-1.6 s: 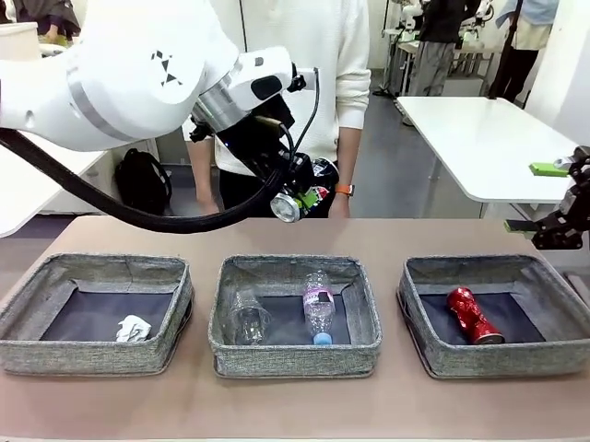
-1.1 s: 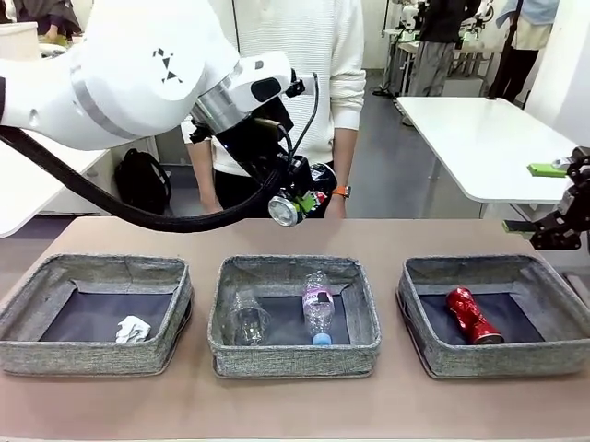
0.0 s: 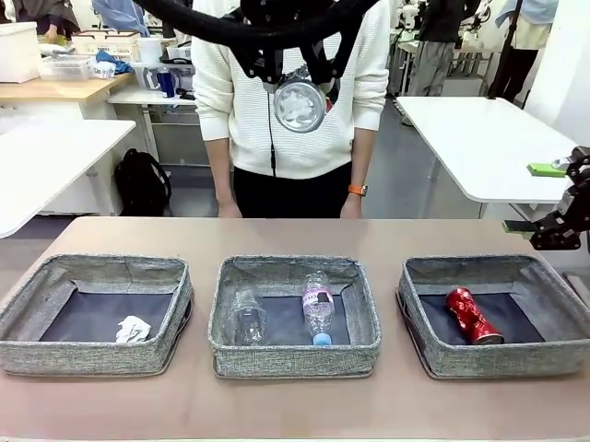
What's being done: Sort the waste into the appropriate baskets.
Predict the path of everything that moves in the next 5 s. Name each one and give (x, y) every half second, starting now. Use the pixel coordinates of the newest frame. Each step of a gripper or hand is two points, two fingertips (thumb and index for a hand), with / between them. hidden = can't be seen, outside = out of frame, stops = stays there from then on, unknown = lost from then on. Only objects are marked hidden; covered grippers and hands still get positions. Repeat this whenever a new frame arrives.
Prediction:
crushed black can: (304, 99) (305, 90) (305, 80) (302, 68) (305, 72) (305, 72) (305, 72) (312, 79) (320, 88) (341, 111) (413, 190)
hand on the left: (241, 229)/(233, 242) (248, 230)/(241, 243) (254, 230)/(247, 243) stops
hand on the right: (341, 229)/(348, 242) (347, 230)/(353, 243) (351, 230)/(356, 243) (349, 231)/(355, 244) (352, 227)/(360, 240) (369, 206)/(390, 221) (386, 185)/(420, 202) (392, 184)/(430, 203) (396, 188)/(436, 209) (400, 192)/(441, 214) (402, 192)/(442, 215)
robot's left gripper: (320, 111)/(290, 110) (324, 111)/(293, 109) (315, 82)/(282, 79) (318, 86)/(286, 82) (320, 86)/(288, 83) (320, 86)/(288, 83) (320, 86)/(288, 83) (320, 86)/(288, 83) (320, 86)/(288, 83) (358, 122)/(329, 120) (420, 191)/(399, 189)
robot's right gripper: (508, 224)/(530, 171) (508, 224)/(530, 171) (508, 224)/(530, 171) (508, 224)/(530, 171) (508, 224)/(530, 171) (508, 224)/(530, 171) (508, 224)/(530, 171) (508, 224)/(530, 171) (508, 224)/(530, 171) (571, 248)/outside outside

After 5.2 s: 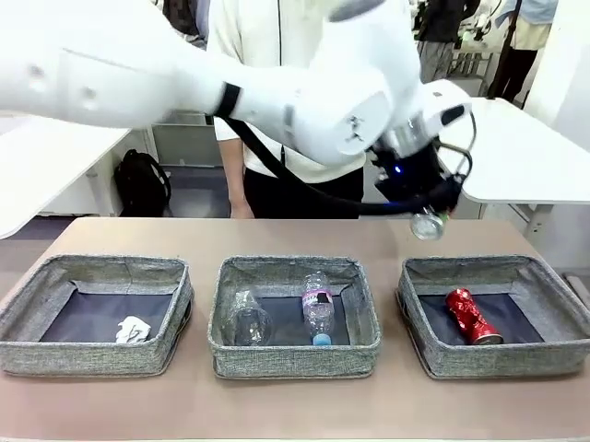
crushed black can: (433, 214) (445, 246) (456, 278) (454, 303) (450, 311) stops
crushed red can: (474, 318) (475, 319) (476, 320) (487, 319) (493, 318) stops
hand on the left: (254, 230)/(246, 243) (254, 230)/(246, 243) (254, 230)/(246, 243) (254, 230)/(246, 243) (252, 230)/(244, 243) (241, 231)/(233, 244) (229, 231)/(221, 244) (227, 231)/(220, 243) (232, 231)/(224, 244) (242, 231)/(235, 244) (245, 231)/(238, 244)
hand on the right: (402, 192)/(444, 215) (402, 193)/(444, 215) (403, 193)/(444, 215) (403, 193)/(443, 215) (393, 195)/(420, 209) (366, 213)/(378, 224) (340, 229)/(347, 242) (335, 230)/(341, 243) (336, 233)/(343, 245) (345, 235)/(351, 248) (347, 236)/(352, 249)
robot's left gripper: (442, 219)/(421, 217) (477, 260)/(456, 252) (484, 255)/(453, 243) (495, 254)/(449, 235) (501, 239)/(450, 220) (470, 142)/(405, 134) (299, 116)/(240, 131) (158, 102)/(145, 150) (136, 128)/(160, 186) (265, 145)/(268, 198) (219, 126)/(230, 181)
robot's right gripper: outside outside outside outside outside outside (523, 232)/(548, 188) (446, 217)/(469, 161) (453, 156)/(480, 90) (462, 153)/(490, 87) (459, 155)/(487, 89)

